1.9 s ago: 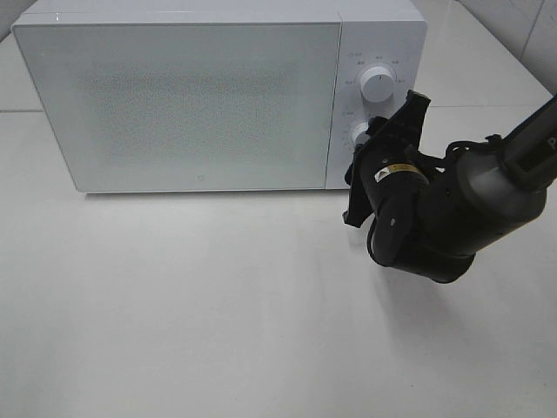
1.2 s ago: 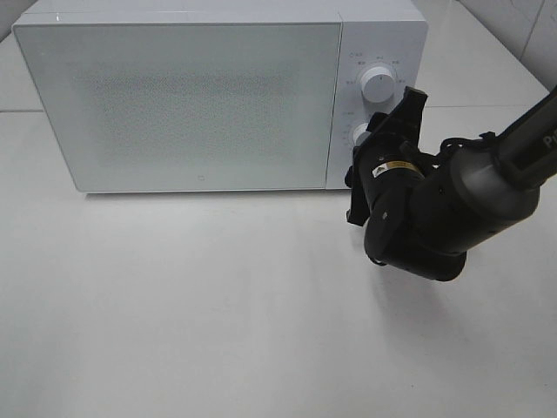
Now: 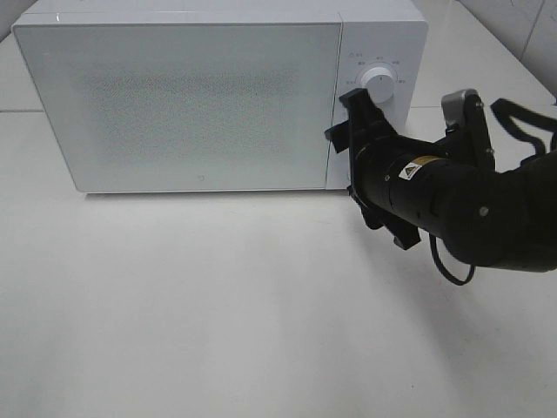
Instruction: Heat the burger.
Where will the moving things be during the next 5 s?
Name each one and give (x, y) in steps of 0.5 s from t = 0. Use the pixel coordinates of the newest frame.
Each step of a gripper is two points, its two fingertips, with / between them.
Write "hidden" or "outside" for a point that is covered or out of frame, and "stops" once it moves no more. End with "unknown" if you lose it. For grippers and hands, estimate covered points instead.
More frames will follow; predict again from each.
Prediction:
black robot gripper: (331, 133)/(353, 190) (344, 174)/(382, 192) (441, 198)/(463, 209) outside outside outside outside outside outside outside outside

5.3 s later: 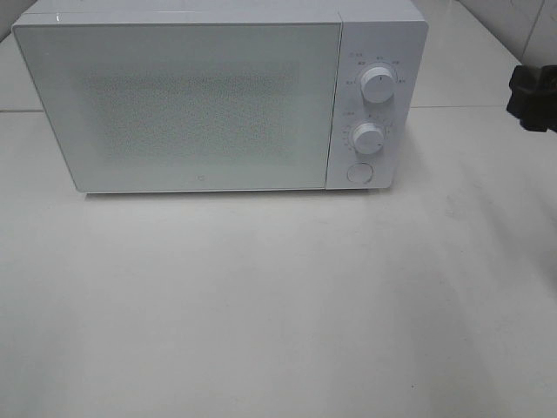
black robot gripper: (515, 106)/(535, 124) (428, 142)/(448, 151) (386, 156)/(404, 158) (382, 175)/(388, 181) (384, 198)/(383, 208) (379, 197)/(378, 207) (369, 185)/(368, 194) (361, 175)/(360, 184) (361, 175)/(360, 184) (358, 172)/(358, 180) (357, 169)/(357, 177)

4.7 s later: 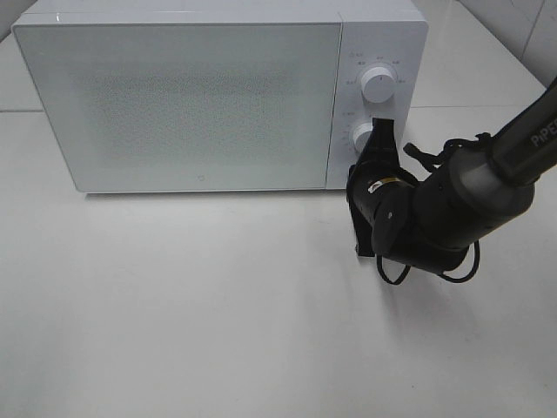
white microwave door: (185, 108) (185, 108) (185, 108) (185, 108) (185, 109) (178, 122) (142, 169) (112, 191) (89, 209) stops
black robot gripper: (357, 170)/(357, 178) (357, 169)/(357, 177) (357, 169)/(357, 176) (357, 168)/(357, 176) (358, 169)/(357, 176) (357, 167)/(356, 175) (357, 168)/(355, 176) (357, 168)/(355, 175) (352, 168)/(351, 176) (331, 171)/(333, 182) (315, 171)/(325, 191)

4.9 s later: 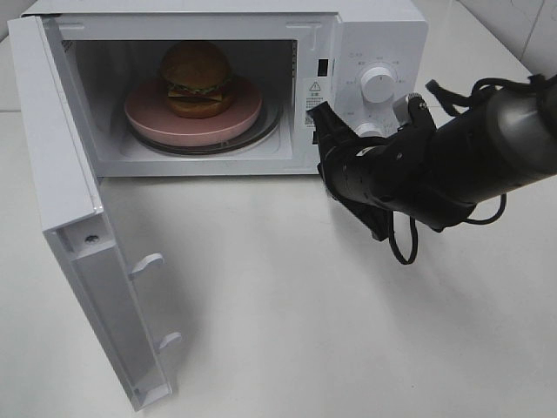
black robot gripper: (321, 167)/(329, 190) (292, 185)/(309, 193) (312, 216)/(335, 227) (332, 248)/(360, 260) (327, 233)/(324, 221) (333, 212)/(350, 185) (296, 200)/(307, 169) (259, 188)/(264, 153) (235, 178)/(239, 142) (221, 170)/(225, 134) (218, 165)/(221, 129)

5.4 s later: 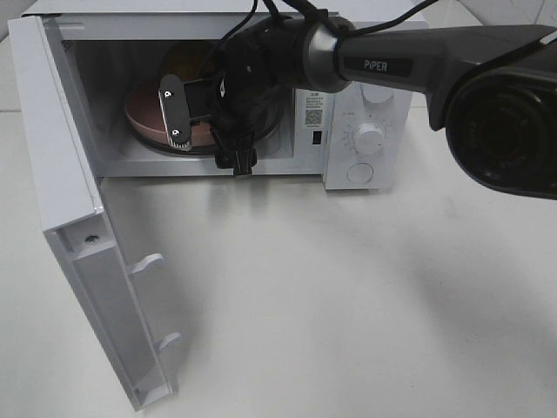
pink plate: (193, 111) (193, 111) (193, 111) (194, 113) (194, 116) (201, 121) (211, 128) (238, 145) (293, 168) (360, 194) (446, 228)
burger: (196, 79) (196, 79) (196, 79) (200, 82) (201, 84) (209, 87) (220, 91) (246, 102) (301, 121) (370, 141) (454, 172)
black robot gripper: (221, 163)/(223, 127) (216, 164)/(219, 127) (214, 159)/(218, 130) (210, 151)/(212, 138) (208, 152)/(210, 141) (218, 158)/(219, 147) (238, 168)/(239, 156) (283, 186)/(283, 174) (352, 215)/(351, 202) (420, 258)/(417, 241) (490, 315)/(485, 293)

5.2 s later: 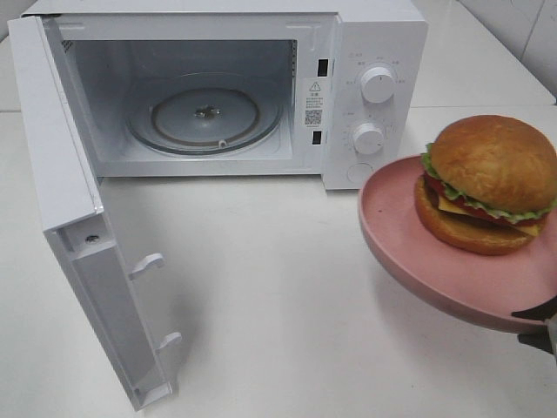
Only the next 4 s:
pink plate: (480, 242) (555, 233) (555, 224) (555, 236) hidden hidden (555, 327) (555, 320) (555, 318)
burger: (487, 185) (555, 179) hidden hidden hidden hidden hidden hidden hidden
black robot gripper: (519, 338)/(512, 314) outside outside (555, 274)/(555, 259) (555, 281)/(555, 266) (554, 293)/(554, 278) (551, 307)/(549, 291) (517, 324)/(495, 282) (495, 270)/(481, 241)

